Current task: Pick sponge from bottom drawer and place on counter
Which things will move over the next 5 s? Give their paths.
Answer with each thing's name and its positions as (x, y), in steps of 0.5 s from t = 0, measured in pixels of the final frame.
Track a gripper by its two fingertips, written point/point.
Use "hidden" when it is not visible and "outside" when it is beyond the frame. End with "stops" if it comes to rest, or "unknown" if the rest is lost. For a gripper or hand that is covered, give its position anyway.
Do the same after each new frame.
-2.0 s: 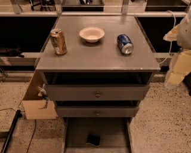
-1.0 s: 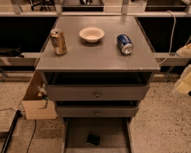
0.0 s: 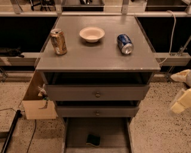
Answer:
robot gripper: (171, 77)/(169, 114) (165, 85)/(164, 120) (163, 89)/(161, 123) (160, 89)/(158, 121) (151, 91)/(147, 116) (146, 90)/(139, 114) (145, 91)/(139, 115) (146, 108)/(138, 134) (144, 120)/(135, 149) (138, 123)/(128, 150) (133, 123)/(123, 148)

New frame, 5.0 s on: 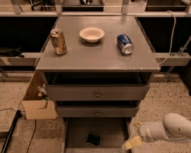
robot gripper: (133, 123)/(123, 148) (128, 123)/(117, 147) (123, 122)/(112, 145) (118, 123)/(107, 145) (116, 123)/(104, 143) (115, 122)/(102, 143) (114, 123)/(102, 144) (109, 121)/(96, 143) (105, 119)/(93, 140) (106, 118)/(93, 139) (106, 118)/(93, 138)

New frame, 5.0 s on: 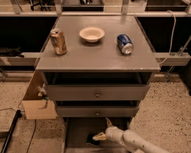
robot gripper: (106, 118)/(93, 138) (103, 120)/(91, 141) (101, 122)/(89, 144) (100, 124)/(88, 146) (100, 126)/(88, 147) (100, 127)/(89, 148) (100, 129)/(89, 150) (99, 130)/(89, 151) (96, 133)/(88, 148) (93, 135)/(89, 145) (93, 135)/(89, 145)

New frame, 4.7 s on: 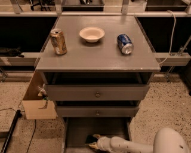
green and yellow sponge: (92, 141) (92, 141) (96, 139) (102, 137) (108, 134) (110, 134) (111, 134) (111, 132) (116, 129) (116, 130) (116, 120)
robot gripper: (93, 135)/(89, 145) (93, 135)/(89, 145) (98, 134)/(93, 143) (104, 132)/(99, 141) (111, 130)/(105, 138) (112, 130)/(106, 138) (113, 129)/(107, 138) (114, 127)/(107, 136) (119, 123)/(111, 133) (120, 124)/(111, 134) (120, 114)/(111, 124)

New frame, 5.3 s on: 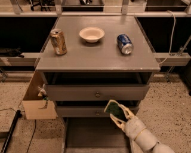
green and yellow sponge: (116, 111) (123, 101) (129, 91) (135, 82) (141, 73) (143, 68) (149, 51) (153, 35) (152, 33) (144, 30) (134, 29)
robot gripper: (119, 105)/(110, 114) (128, 95)/(118, 104) (135, 86)/(124, 95) (142, 77)/(129, 87) (149, 68)/(134, 78) (151, 63)/(136, 74) (158, 47)/(142, 60) (162, 29)/(145, 44) (162, 27)/(145, 42) (150, 23)/(137, 39) (137, 21)/(128, 39)

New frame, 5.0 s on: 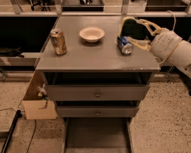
green and yellow sponge: (134, 29) (130, 31) (127, 32) (124, 31) (122, 25) (120, 25) (116, 27) (112, 31) (109, 35) (108, 39) (112, 45)
robot gripper: (137, 21)/(128, 39) (134, 23)/(125, 40) (130, 25)/(122, 42) (127, 24)/(119, 41) (123, 17)/(118, 33) (121, 18)/(116, 34) (117, 20)/(113, 36) (113, 23)/(110, 39) (109, 26)/(107, 42) (108, 31)/(106, 46) (111, 36)/(110, 51)

